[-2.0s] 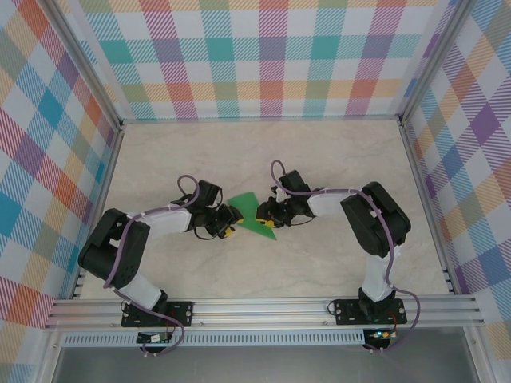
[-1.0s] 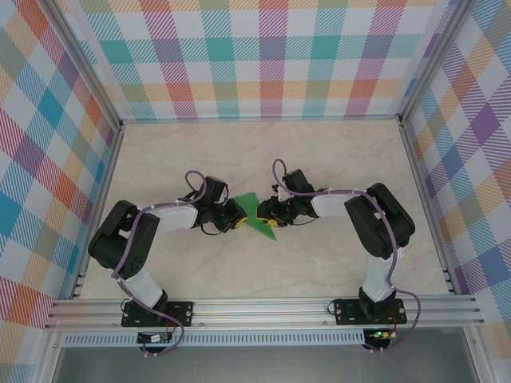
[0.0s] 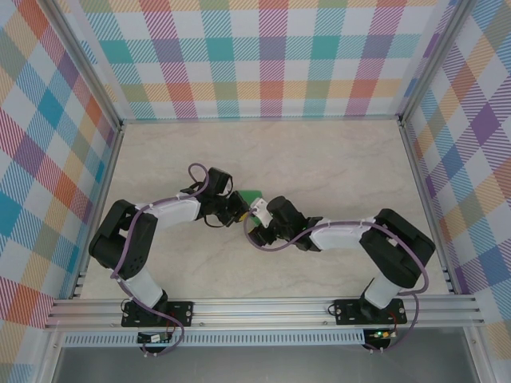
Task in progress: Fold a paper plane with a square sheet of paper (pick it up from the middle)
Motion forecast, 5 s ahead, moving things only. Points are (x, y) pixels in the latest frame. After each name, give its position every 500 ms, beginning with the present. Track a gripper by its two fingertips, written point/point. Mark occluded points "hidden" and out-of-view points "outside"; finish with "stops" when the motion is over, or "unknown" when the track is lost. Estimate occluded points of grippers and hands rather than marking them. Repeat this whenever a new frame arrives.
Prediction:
robot's left gripper: (249, 214)/(250, 213) (249, 215)/(250, 214) (247, 216)/(251, 213) (224, 203)/(231, 194) (227, 209)/(231, 202) (240, 211)/(243, 207) (244, 216)/(246, 213) stops
robot's right gripper: (250, 231)/(261, 218) (253, 224)/(259, 216) (254, 222)/(257, 218) (250, 224)/(252, 222) (250, 220)/(252, 219) (250, 219)/(251, 218) (253, 221)/(255, 221) (254, 223)/(256, 223) (254, 223)/(255, 223) (252, 223)/(257, 223) (258, 227)/(261, 228)

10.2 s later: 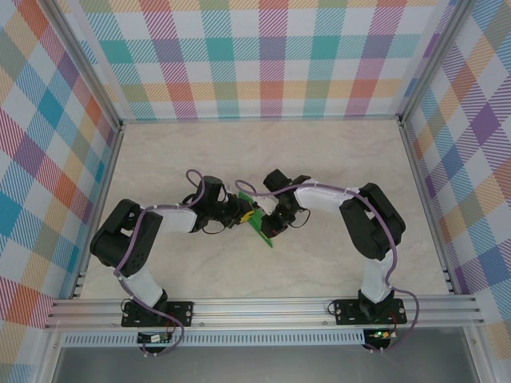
robot's right gripper: (265, 236)/(266, 236) (261, 232)/(267, 229) (258, 223)/(260, 222) (256, 229)/(257, 228) (254, 226)/(255, 225) (255, 227)/(257, 226) (257, 229)/(263, 228) (258, 228)/(268, 226) (255, 232)/(261, 231) (256, 229)/(257, 229) (254, 233)/(254, 233)

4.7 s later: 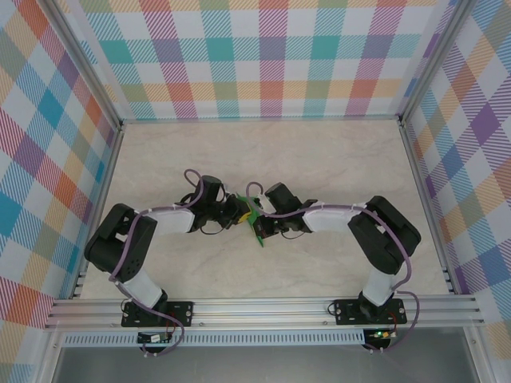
robot's right gripper: (255, 230)/(255, 229) (254, 232)/(254, 232) (253, 234)/(253, 234) (252, 234)/(255, 233) (254, 237)/(257, 237) (254, 236)/(259, 236) (256, 235)/(257, 235) (257, 238)/(257, 238) (256, 238)/(259, 238) stops

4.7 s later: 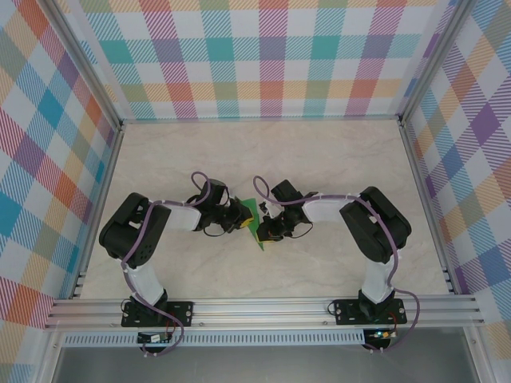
robot's right gripper: (258, 240)/(259, 240) (258, 242)/(259, 242) (263, 240)/(267, 240) (252, 233)/(252, 233) (253, 237)/(253, 237) (257, 243)/(257, 243) (265, 249)/(265, 249) (254, 241)/(254, 241) (263, 253)/(263, 253) (259, 240)/(259, 240) (258, 237)/(258, 237)

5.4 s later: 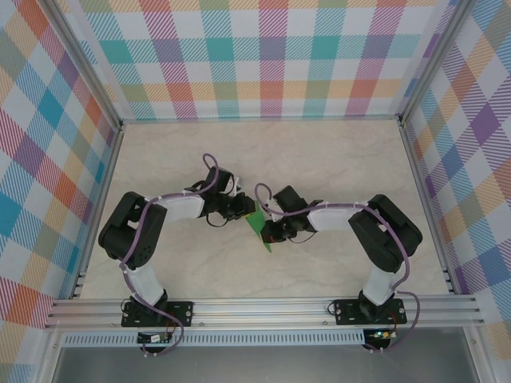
robot's left gripper: (253, 212)/(256, 210) (254, 212)/(257, 211) (253, 213)/(256, 212) (248, 196)/(251, 195) (262, 224)/(263, 224) (260, 228)/(261, 227) (244, 212)/(244, 212) (230, 202)/(231, 202) (228, 199)/(237, 195) (219, 218)/(244, 207) (242, 224)/(266, 217)
robot's right gripper: (263, 239)/(263, 239) (266, 243)/(266, 243) (267, 244)/(267, 244) (267, 244)/(267, 244) (267, 244)/(267, 244) (268, 244)/(268, 244) (268, 244)/(268, 244) (268, 244)/(268, 244) (266, 237)/(271, 237) (279, 207)/(305, 209) (292, 200)/(317, 204)

